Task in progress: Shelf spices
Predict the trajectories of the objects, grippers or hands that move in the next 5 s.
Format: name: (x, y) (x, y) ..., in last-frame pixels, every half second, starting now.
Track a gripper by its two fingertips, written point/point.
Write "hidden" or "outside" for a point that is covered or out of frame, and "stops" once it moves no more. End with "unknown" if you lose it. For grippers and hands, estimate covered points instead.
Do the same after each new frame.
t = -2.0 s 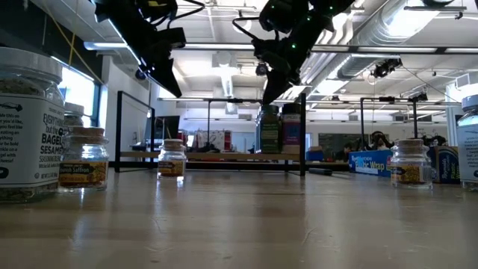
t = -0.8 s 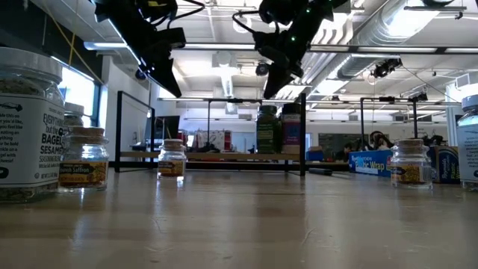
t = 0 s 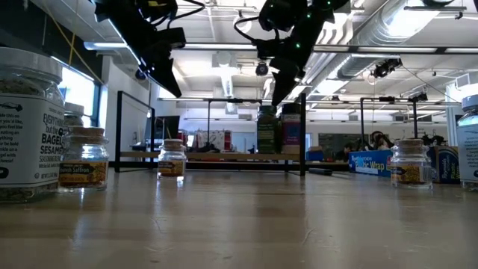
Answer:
robot's left gripper: (180, 96)/(180, 96) (180, 96)/(180, 96) (180, 96)/(180, 96) (180, 96)/(180, 96) (170, 90)/(170, 90) (98, 88)/(98, 88) (69, 98)/(70, 90) (66, 116)/(72, 111) (68, 96)/(68, 96) (48, 89)/(61, 90) (55, 99)/(78, 98)
robot's right gripper: (273, 106)/(273, 106) (268, 97)/(268, 97) (266, 113)/(266, 113) (274, 112)/(274, 112) (242, 84)/(242, 84) (209, 42)/(209, 42) (211, 52)/(211, 52) (216, 65)/(216, 65) stops

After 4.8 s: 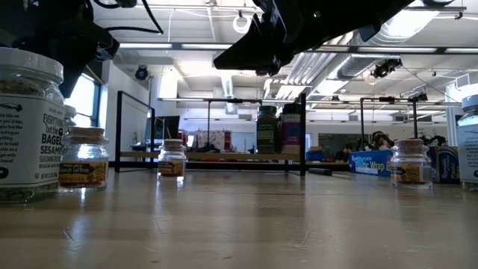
white-lidded seasoning jar: (59, 143) (59, 143) (59, 143) (59, 143) (59, 143) (87, 124) (158, 76) (225, 99) (229, 132) (235, 134) (238, 134)
robot's left gripper: (46, 98)/(66, 97) (53, 100)/(79, 100) (52, 109)/(76, 113) (54, 110)/(78, 114) (51, 120)/(71, 123) (64, 116)/(74, 116) (157, 67)/(157, 61) (225, 88)/(221, 89) (231, 122)/(225, 124) (239, 122)/(234, 125) (247, 119)/(242, 123)
robot's right gripper: (215, 64)/(215, 64) (216, 66)/(216, 66) (217, 67)/(217, 67) (217, 64)/(217, 64) (217, 63)/(217, 63) (217, 63)/(217, 63) (267, 32)/(267, 32) (311, 8)/(311, 8) (316, 15)/(316, 15) stops

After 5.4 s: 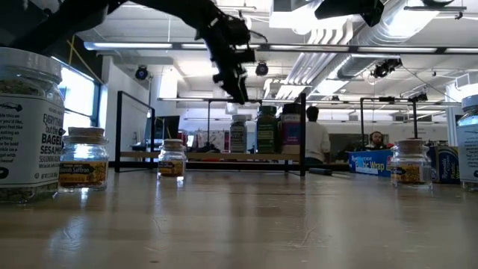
white-lidded seasoning jar: (238, 134) (238, 134) (238, 134) (240, 134) (240, 134) (244, 134) (246, 135) (249, 135) stops
robot's left gripper: (246, 102)/(242, 105) (212, 124)/(211, 123) (226, 142)/(226, 142) (235, 138)/(235, 138) (225, 142)/(225, 142) (235, 138)/(235, 138) (236, 138)/(236, 138) (237, 137)/(237, 137) (235, 137)/(235, 137) (240, 131)/(240, 131) (225, 110)/(225, 110)
robot's right gripper: (315, 16)/(315, 16) (315, 18)/(315, 18) (315, 18)/(315, 18) (315, 18)/(315, 18) (315, 18)/(315, 18) (315, 18)/(315, 18) (315, 18)/(315, 18) (315, 18)/(315, 18) (315, 18)/(315, 18) (315, 18)/(315, 18) (308, 29)/(308, 29)

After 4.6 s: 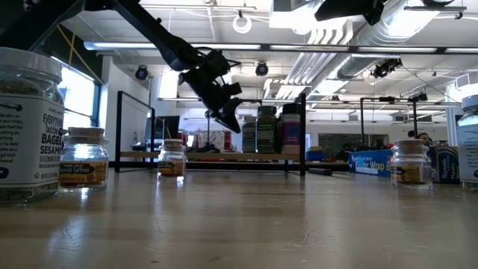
robot's left gripper: (239, 131)/(239, 131) (220, 103)/(220, 103) (190, 87)/(190, 87) (184, 87)/(184, 87) stops
robot's right gripper: (315, 18)/(315, 18) (302, 34)/(302, 34) (258, 57)/(258, 57) (257, 106)/(257, 106) (264, 109)/(264, 109) (263, 110)/(263, 110) (267, 115)/(267, 115) (266, 110)/(266, 110) (256, 102)/(256, 102) (259, 115)/(259, 115) (264, 116)/(264, 116)

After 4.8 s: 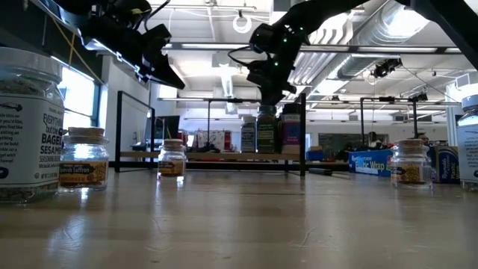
robot's left gripper: (185, 87)/(185, 87) (185, 87)/(185, 87) (185, 87)/(185, 87) (218, 97)/(218, 97) (245, 122)/(245, 122) (251, 133)/(251, 133) (251, 132)/(251, 132) (252, 129)/(252, 129) stops

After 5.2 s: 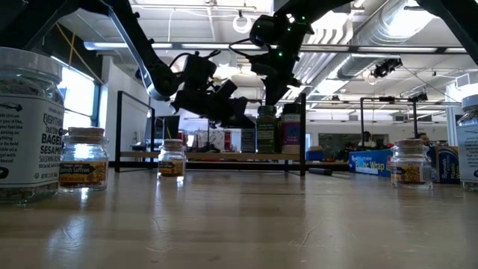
robot's left gripper: (254, 126)/(254, 126) (253, 128)/(253, 128) (249, 136)/(249, 136) (254, 144)/(254, 144) (256, 138)/(256, 138) (255, 139)/(255, 139) (245, 106)/(245, 106) (253, 134)/(253, 134) (258, 133)/(258, 133) stops
robot's right gripper: (266, 109)/(266, 109) (266, 107)/(266, 107) (276, 73)/(276, 73) (271, 61)/(271, 61) (271, 61)/(271, 61) (270, 63)/(270, 63) (258, 78)/(258, 78) (263, 87)/(263, 87) (265, 90)/(265, 90) (264, 87)/(264, 87) (265, 91)/(265, 91)

